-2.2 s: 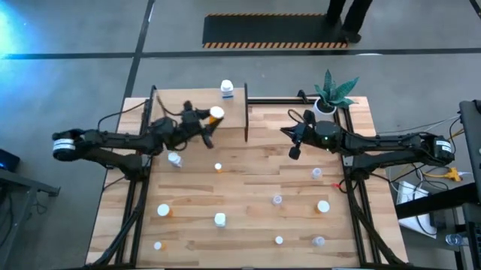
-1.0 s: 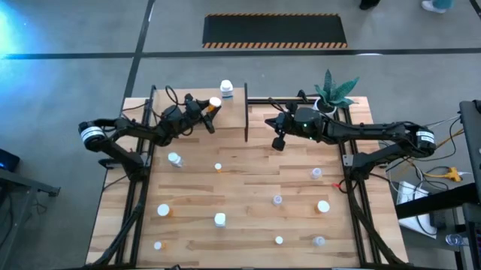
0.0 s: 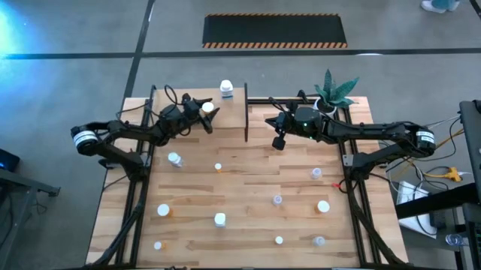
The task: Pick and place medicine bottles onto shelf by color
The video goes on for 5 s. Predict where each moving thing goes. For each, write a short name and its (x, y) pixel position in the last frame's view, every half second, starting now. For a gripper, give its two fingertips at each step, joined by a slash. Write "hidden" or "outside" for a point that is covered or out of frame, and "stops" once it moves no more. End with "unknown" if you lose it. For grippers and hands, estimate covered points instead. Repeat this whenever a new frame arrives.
large orange bottle with white cap: (207, 110) (206, 108) (205, 107) (205, 105) (204, 102) (204, 100) (204, 99) (206, 96) (208, 94) stops
robot's left gripper: (212, 99)/(219, 107) (207, 96)/(214, 104) (200, 89)/(208, 98) (207, 118)/(209, 122) (208, 112)/(208, 112) (209, 108)/(209, 109) (207, 106)/(207, 106) (200, 105)/(200, 106) (205, 100)/(205, 100) (209, 101)/(210, 102) (216, 98)/(217, 98)

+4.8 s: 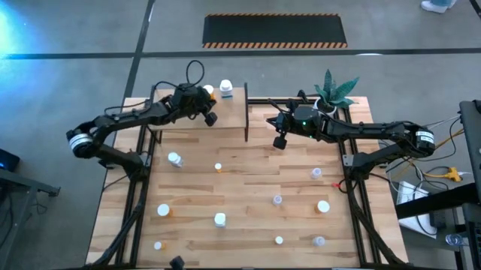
robot's left gripper: (216, 101)/(216, 101) (212, 94)/(212, 95) (208, 114)/(208, 115) (222, 154)/(222, 158) (222, 160)/(224, 170) (219, 163)/(221, 172) (219, 164)/(220, 170) (218, 159)/(219, 164) (200, 122)/(202, 127) (188, 96)/(190, 100) (187, 89)/(190, 93)
robot's right gripper: (267, 120)/(267, 120) (267, 120)/(267, 120) (267, 124)/(267, 123) (268, 127)/(268, 127) (268, 130)/(268, 130) stops

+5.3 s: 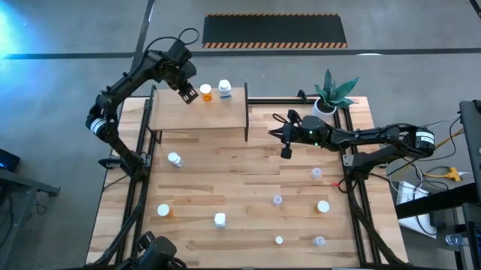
robot's left gripper: (186, 88)/(189, 92) (186, 88)/(189, 92) (188, 89)/(191, 93) (188, 89)/(191, 93) (188, 89)/(191, 93) (187, 90)/(191, 94) (186, 87)/(192, 94) (184, 81)/(190, 89) (201, 90)/(205, 99) (221, 123)/(222, 127) (216, 141)/(216, 141)
robot's right gripper: (269, 132)/(269, 132) (269, 132)/(269, 132) (269, 132)/(269, 132) (269, 132)/(269, 132) (269, 132)/(269, 132) (269, 132)/(269, 132) (269, 133)/(269, 132) (269, 133)/(269, 132) (269, 132)/(269, 132) (273, 136)/(273, 136) (290, 162)/(290, 161)

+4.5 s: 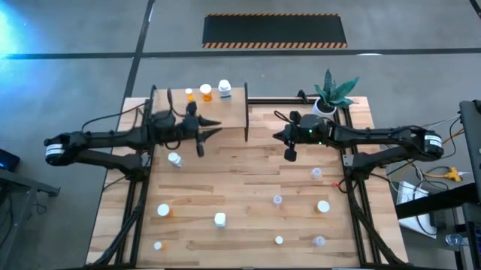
small clear bottle: (277, 201) (277, 201) (277, 201) (277, 201) (276, 201) (264, 193) (237, 175) (225, 165) (222, 162) stops
robot's left gripper: (221, 123)/(222, 127) (216, 141)/(216, 141) (217, 143)/(217, 143) (220, 144)/(220, 144) (220, 145)/(220, 145) (219, 144)/(219, 144) (215, 144)/(216, 144) (201, 140)/(201, 140) (203, 141)/(203, 141) (204, 142)/(204, 142) (214, 144)/(214, 144)
robot's right gripper: (273, 136)/(273, 136) (290, 162)/(290, 161) (285, 196)/(284, 186) (278, 206)/(276, 194) (278, 206)/(276, 196) (266, 195)/(265, 190) (234, 175)/(233, 170) (222, 164)/(222, 159) (222, 165)/(222, 156) (228, 158)/(227, 148) (253, 148)/(253, 148)

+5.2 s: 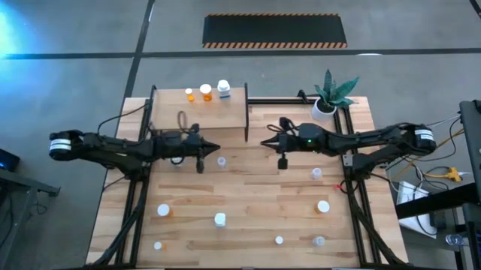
small clear bottle: (222, 162) (222, 162) (222, 162) (222, 162) hidden hidden hidden hidden hidden hidden (174, 97)
robot's left gripper: (221, 147)/(221, 147) (224, 156)/(225, 162) (222, 155)/(225, 165) (222, 157)/(224, 165) (221, 149)/(223, 154) (180, 110)/(185, 113) (166, 92)/(171, 93) (171, 93)/(176, 95) (170, 93)/(177, 96) (168, 89)/(177, 92) (157, 93)/(167, 98)

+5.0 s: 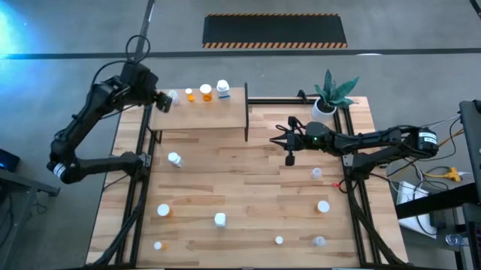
small clear bottle: (316, 174) (316, 174) (316, 174) (316, 174) hidden hidden hidden hidden hidden hidden (240, 165)
robot's left gripper: (157, 93)/(167, 98) (192, 127)/(195, 133) (239, 173)/(239, 173) (252, 177)/(251, 177) (246, 164)/(246, 164) (245, 163)/(245, 163) (243, 163)/(243, 163) (226, 156)/(226, 157) (218, 157)/(218, 158) (218, 158)/(218, 158) (228, 158)/(228, 158)
robot's right gripper: (270, 140)/(270, 140) (270, 140)/(270, 140) (270, 139)/(270, 139) (286, 149)/(286, 148) (314, 169)/(321, 161) (314, 175)/(322, 168) (309, 176)/(313, 173) (267, 165)/(268, 160) (242, 169)/(242, 163) (238, 166)/(237, 157) (251, 158)/(251, 153)

